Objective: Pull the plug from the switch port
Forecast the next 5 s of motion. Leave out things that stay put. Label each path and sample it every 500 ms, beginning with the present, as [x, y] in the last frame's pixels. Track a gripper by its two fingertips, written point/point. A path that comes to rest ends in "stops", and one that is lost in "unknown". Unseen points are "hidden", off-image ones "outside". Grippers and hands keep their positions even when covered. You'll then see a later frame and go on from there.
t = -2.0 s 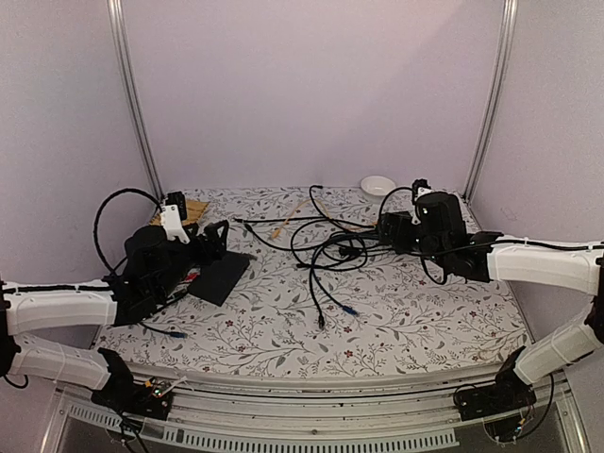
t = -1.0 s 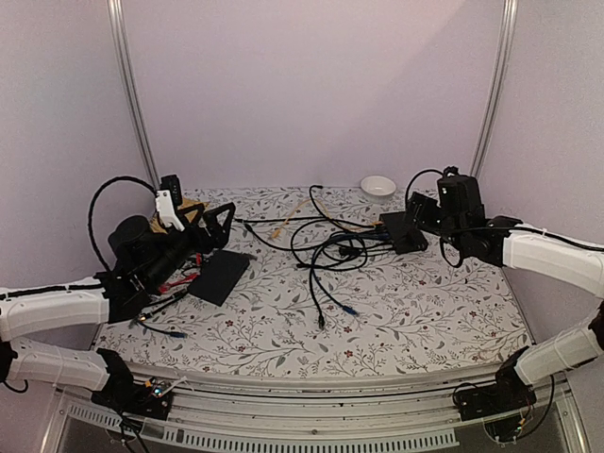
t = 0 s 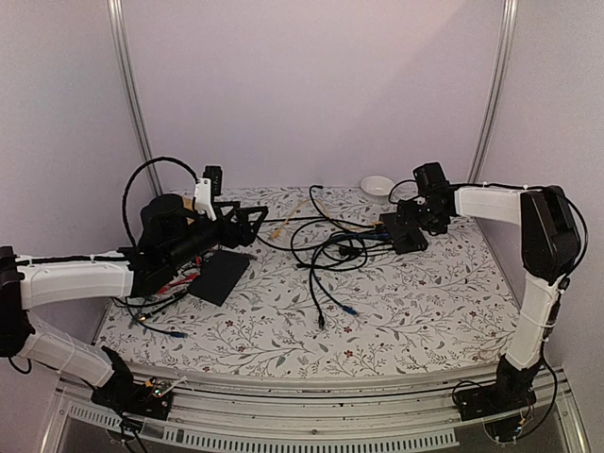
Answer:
black power adapter with cord: [382, 249] [382, 249] [382, 249] [382, 249] [386, 250] [392, 250] [409, 244] [418, 253] [423, 268] [426, 276] [427, 278]
robot's left gripper: [240, 205]/[266, 210] [241, 210]/[267, 214] [239, 208]/[265, 212] [239, 209]/[264, 211] [239, 209]/[263, 211] [246, 217]/[269, 219] [261, 217]/[284, 221] [281, 230]/[304, 237] [296, 229]/[318, 236] [302, 232]/[323, 240] [308, 229]/[329, 236]
robot's right gripper: [400, 219]/[432, 225] [404, 230]/[433, 235] [406, 236]/[427, 239] [408, 239]/[420, 240] [408, 249]/[419, 251] [417, 254]/[429, 256] [441, 241]/[452, 246] [458, 271]/[468, 280] [461, 291]/[469, 301] [470, 278]/[477, 290] [463, 263]/[479, 285]

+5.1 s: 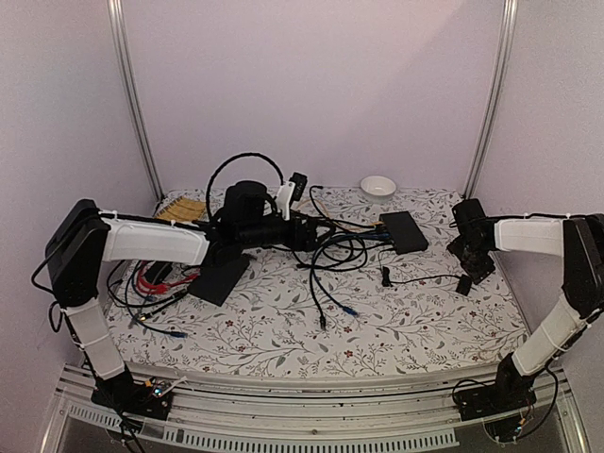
black network switch: [403, 232] [403, 232] [403, 232] [403, 232] [403, 232] [400, 231] [399, 236] [403, 247] [409, 256] [413, 261] [413, 261]
black power adapter with cord: [428, 278] [428, 278] [428, 278] [428, 278] [428, 278] [427, 278] [428, 280] [431, 287] [434, 295] [436, 299] [436, 300]
yellow ethernet cable: [319, 210] [319, 210] [319, 210] [319, 210] [319, 210] [318, 210] [315, 218] [314, 238] [317, 254] [317, 263] [317, 264]
black and blue ethernet cables: [326, 250] [326, 250] [326, 250] [326, 250] [326, 250] [324, 248] [325, 257] [335, 278] [346, 295] [352, 305] [353, 307]
robot's left gripper: [313, 221]/[334, 228] [330, 208]/[350, 213] [339, 219]/[357, 226] [328, 223]/[346, 229] [321, 214]/[339, 221] [311, 212]/[330, 219] [307, 206]/[326, 213] [313, 210]/[332, 219] [341, 225]/[359, 236] [359, 236]/[375, 247] [370, 230]/[385, 240]
robot's right gripper: [460, 252]/[477, 274] [412, 213]/[437, 227] [380, 233]/[395, 244] [365, 238]/[377, 249] [361, 243]/[369, 251] [361, 247]/[362, 248] [362, 252]/[363, 252] [374, 276]/[375, 277] [393, 297]/[396, 298] [399, 294]/[414, 303] [411, 284]/[418, 290]

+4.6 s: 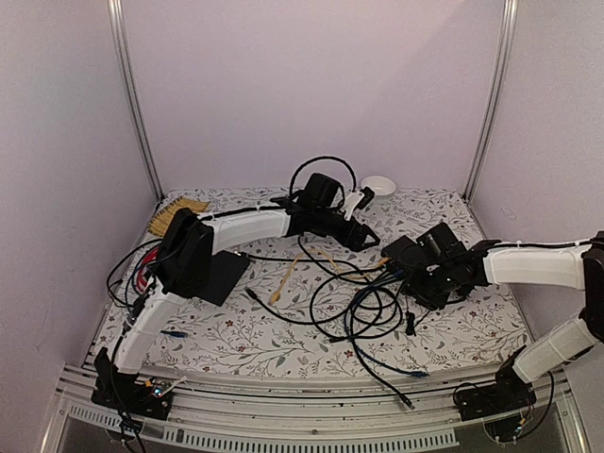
black network switch: [413, 261] [413, 261] [413, 261] [413, 261] [409, 262] [402, 264] [390, 269] [380, 274] stops
yellow ethernet cable: [317, 264] [317, 264] [317, 264] [317, 264] [313, 267] [306, 273] [293, 285] [280, 298] [278, 302] stops
black and blue ethernet cables: [353, 307] [353, 307] [353, 307] [353, 307] [350, 309] [344, 314] [338, 323] [332, 333] stops
robot's left gripper: [363, 232]/[378, 243] [367, 236]/[382, 245] [358, 244]/[373, 252] [355, 244]/[370, 252] [348, 250]/[363, 258] [346, 245]/[362, 253] [346, 246]/[361, 254] [343, 248]/[358, 256] [344, 249]/[358, 259] [351, 245]/[365, 255] [353, 254]/[367, 265]
robot's right gripper: [402, 291]/[416, 300] [412, 274]/[420, 281] [420, 237]/[429, 246] [421, 234]/[429, 242] [406, 236]/[415, 242] [392, 235]/[402, 241] [364, 240]/[374, 245] [349, 242]/[359, 247] [350, 233]/[361, 238] [387, 235]/[397, 241] [386, 291]/[395, 297]

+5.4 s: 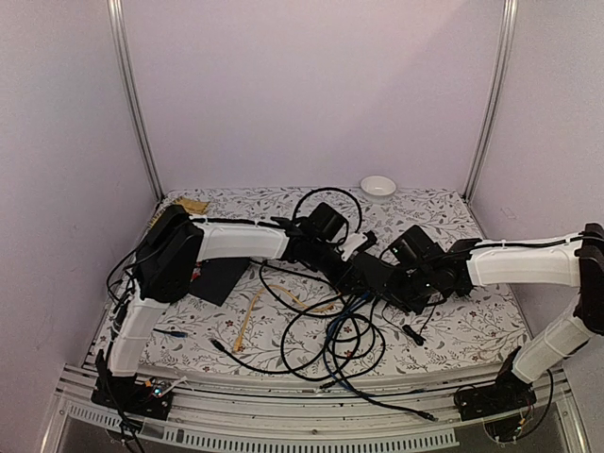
robot's left gripper: [353, 276]/[367, 290] [343, 277]/[358, 295] [351, 257]/[366, 277] [354, 262]/[368, 283] [354, 272]/[367, 293] [351, 281]/[364, 302] [356, 286]/[368, 307] [354, 290]/[364, 307] [354, 294]/[362, 305] [355, 300]/[359, 305] [356, 303]/[358, 307]

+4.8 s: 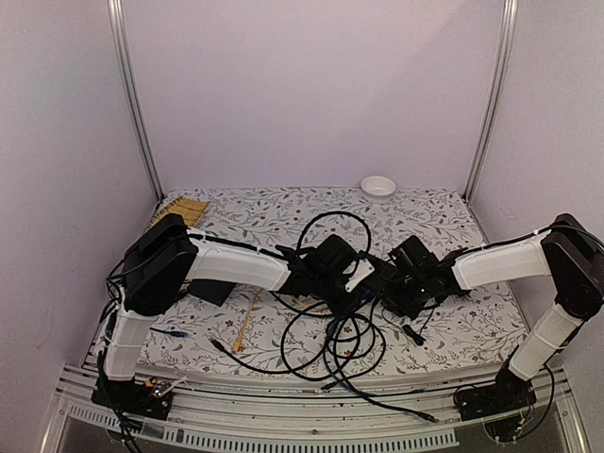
black network switch: [377, 277] [377, 277] [377, 277] [377, 277] [375, 276] [370, 275] [367, 274] [367, 274] [366, 273] [365, 272] [361, 269]
black and blue ethernet cables: [330, 337] [330, 337] [330, 337] [330, 337] [329, 337] [326, 339] [323, 339] [323, 339] [321, 338] [317, 337] [314, 335]
robot's left gripper: [356, 302]/[358, 305] [355, 303]/[358, 307] [356, 306]/[356, 306] [357, 306]/[357, 306] [356, 305]/[356, 305] [356, 301]/[356, 301] [352, 296]/[358, 304] [348, 296]/[354, 302] [342, 296]/[349, 303] [343, 299]/[345, 301] [341, 298]/[343, 300]
robot's right gripper: [384, 302]/[388, 306] [384, 302]/[388, 306] [385, 304]/[386, 305] [384, 305]/[386, 306] [382, 304]/[383, 305] [374, 302]/[375, 303] [370, 303]/[371, 304] [370, 303]/[371, 304] [368, 303]/[369, 304] [367, 303]/[368, 304] [363, 302]/[364, 303]

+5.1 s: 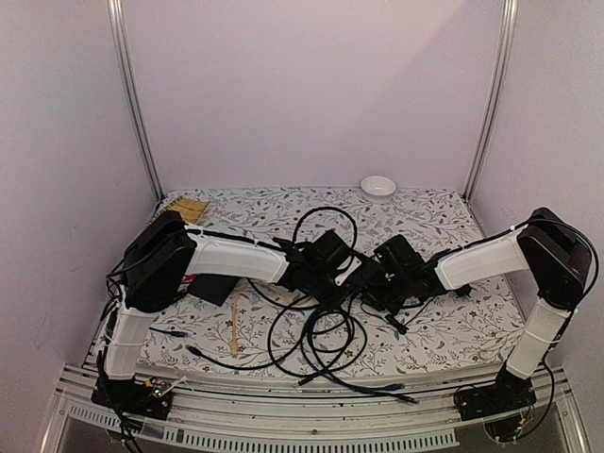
black power adapter with cord: [428, 302] [422, 300] [426, 309] [433, 316] [438, 317] [442, 314] [449, 307] [451, 290] [442, 261] [436, 245] [435, 244]
robot's left gripper: [341, 298]/[342, 300] [340, 294]/[341, 296] [341, 293]/[345, 296] [338, 292]/[349, 304] [335, 287]/[350, 301] [337, 263]/[353, 278] [336, 255]/[353, 269] [336, 253]/[353, 268] [330, 242]/[347, 254] [323, 236]/[340, 247] [322, 237]/[339, 247]
robot's right gripper: [362, 301]/[363, 302] [346, 306]/[346, 307] [358, 319]/[359, 320] [383, 318]/[383, 319] [416, 308]/[417, 309] [437, 298]/[438, 300] [457, 295]/[458, 297] [458, 277]/[460, 279] [446, 248]/[447, 250] [434, 229]/[443, 239] [435, 232]/[452, 250]

